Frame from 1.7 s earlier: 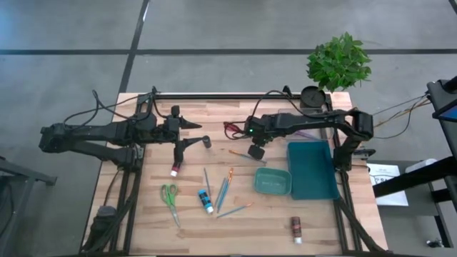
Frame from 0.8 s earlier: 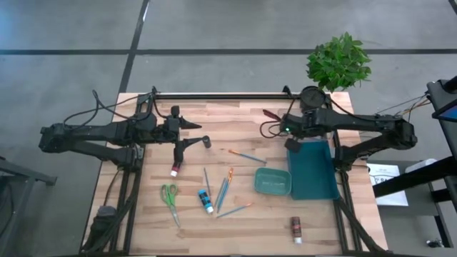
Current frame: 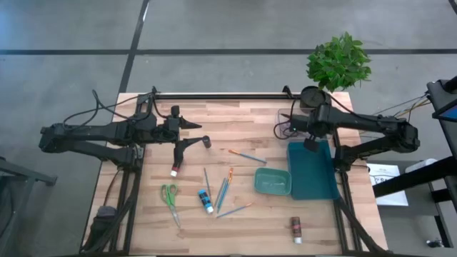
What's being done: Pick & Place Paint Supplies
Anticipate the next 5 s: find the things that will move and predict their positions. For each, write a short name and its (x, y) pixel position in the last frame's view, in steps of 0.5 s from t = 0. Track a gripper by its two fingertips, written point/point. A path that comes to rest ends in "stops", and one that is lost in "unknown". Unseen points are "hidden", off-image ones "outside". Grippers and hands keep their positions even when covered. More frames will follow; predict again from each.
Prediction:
red scissors: (297, 121) (297, 121) (297, 121) (297, 121) (298, 132) hidden hidden hidden hidden hidden hidden
robot's left gripper: (202, 127)/(203, 138) (202, 127)/(203, 138) (202, 127)/(203, 138) (202, 127)/(203, 139) (202, 127)/(203, 139) (202, 127)/(203, 139) (203, 131)/(203, 143) (188, 151)/(189, 160) (174, 184)/(173, 192) (173, 195)/(173, 204) (173, 195)/(177, 202)
robot's right gripper: (317, 128)/(317, 128) (315, 128)/(315, 128) (316, 128)/(316, 128) (316, 127)/(316, 127) (315, 127)/(319, 121) (311, 127)/(315, 121) (282, 139)/(284, 132) (274, 148)/(276, 141) stops

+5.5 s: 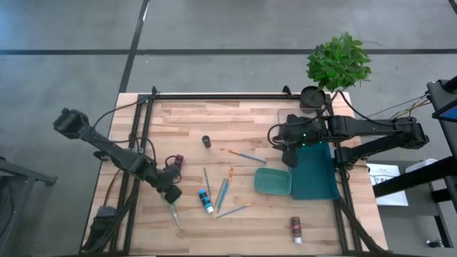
green scissors: (171, 203) (171, 203) (170, 205) (169, 208) (173, 211) (175, 213) (175, 213) (176, 213) (175, 213) (174, 212) (172, 209)
robot's left gripper: (174, 191)/(179, 197) (174, 193)/(179, 198) (175, 196)/(179, 200) (175, 197)/(176, 198) (179, 199)/(179, 199) (180, 200)/(180, 200) (169, 197)/(170, 198) (170, 193)/(173, 197) stops

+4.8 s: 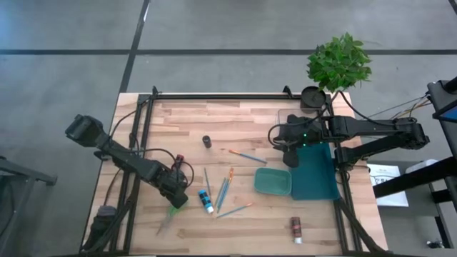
green scissors: (173, 211) (171, 206) (185, 206) stops
robot's left gripper: (172, 195)/(173, 195) (176, 189)/(176, 189) (190, 190)/(190, 190) (186, 200)/(186, 200) (173, 207)/(173, 207) (166, 213)/(168, 219) (164, 219)/(169, 224) stops

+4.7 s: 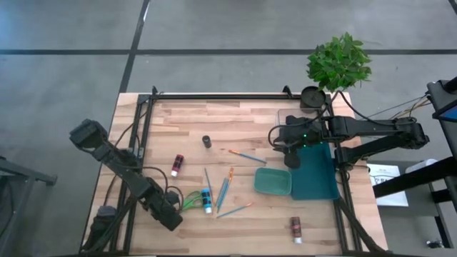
green scissors: (186, 205) (184, 204) (183, 202) (182, 201) (183, 201) (183, 201) (184, 200) (186, 199) (187, 198) stops
robot's left gripper: (164, 221)/(168, 224) (166, 221)/(166, 221) (168, 220)/(168, 220) (167, 218)/(167, 218) (168, 218)/(168, 218) (169, 217)/(169, 217) (169, 216)/(169, 216) (171, 214)/(171, 214) (173, 212)/(173, 212) stops
robot's right gripper: (273, 150)/(274, 142) (273, 150)/(274, 142) (273, 150)/(274, 142) (268, 155)/(267, 147) (237, 172)/(235, 164) (217, 180)/(214, 171) (207, 187)/(204, 179) (207, 187)/(203, 179) (202, 190)/(199, 182) (199, 186)/(197, 179) (199, 184)/(197, 176)

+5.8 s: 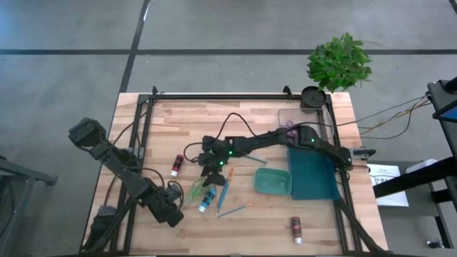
green scissors: (191, 195) (195, 198) (200, 199) (202, 198) (206, 194) (222, 177) (248, 148) (277, 133) (297, 126) (303, 125) (304, 126)
blue paint bottle: (208, 200) (207, 201) (207, 209) (207, 219) (207, 228) (207, 229) (207, 220) (207, 227) stops
robot's left gripper: (177, 208)/(177, 208) (178, 207)/(178, 207) (179, 205)/(179, 205) (180, 205)/(180, 205) (182, 195)/(183, 197) (183, 185)/(183, 187) (186, 168)/(187, 171) (188, 156)/(189, 159) stops
robot's right gripper: (203, 187)/(200, 180) (203, 191)/(201, 185) (206, 192)/(205, 192) (205, 189)/(205, 188) (211, 188)/(211, 187) (222, 170)/(222, 169) (260, 143)/(260, 142) (291, 131)/(291, 130) (310, 123)/(311, 123) stops

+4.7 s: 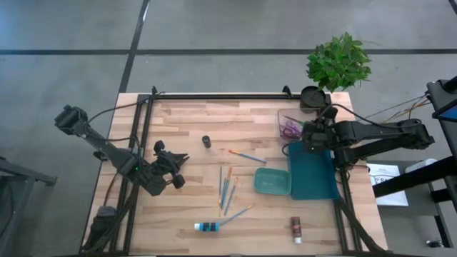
green scissors: (303, 125) (304, 126) (305, 124) (307, 131) stops
robot's left gripper: (188, 154)/(190, 157) (189, 155)/(190, 158) (189, 156)/(190, 158) (189, 156)/(190, 158) (189, 156)/(190, 158) (189, 155)/(190, 158) (188, 153)/(190, 156) (189, 158)/(190, 161) (177, 181)/(178, 183) (171, 172)/(173, 174) (172, 172)/(173, 174)
robot's right gripper: (311, 122)/(311, 121) (312, 123)/(312, 122) (312, 121)/(313, 119) (311, 120)/(314, 114) (299, 120)/(303, 112) (285, 137)/(288, 129) (274, 156)/(275, 148) (276, 170)/(276, 162) stops

